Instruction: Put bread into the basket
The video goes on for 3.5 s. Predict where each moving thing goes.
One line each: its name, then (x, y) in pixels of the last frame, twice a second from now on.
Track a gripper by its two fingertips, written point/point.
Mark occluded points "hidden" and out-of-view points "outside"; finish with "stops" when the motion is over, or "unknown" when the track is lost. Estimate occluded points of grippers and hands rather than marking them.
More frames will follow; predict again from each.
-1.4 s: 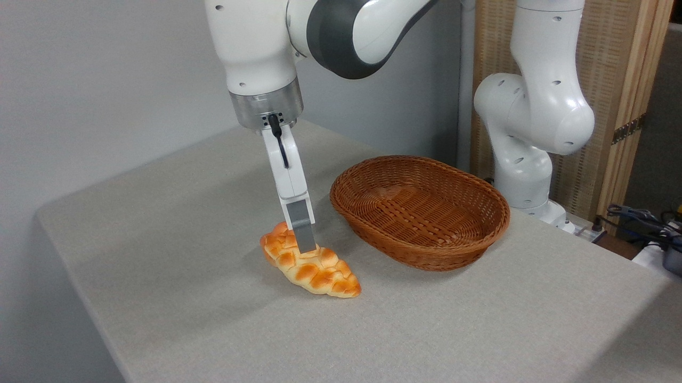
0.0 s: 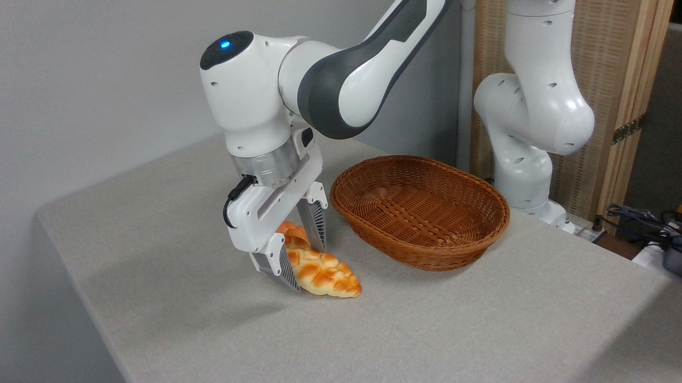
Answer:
long braided bread: (312, 265) (317, 263) (317, 263) (323, 237) (344, 222) (365, 206) (386, 190) (395, 194)
robot gripper: (298, 290)/(323, 251) (317, 282)/(335, 247) (317, 280)/(334, 246) (322, 240)/(331, 223) (339, 223)/(352, 200) (357, 206)/(372, 177) (374, 189)/(392, 154) (357, 195)/(376, 158)

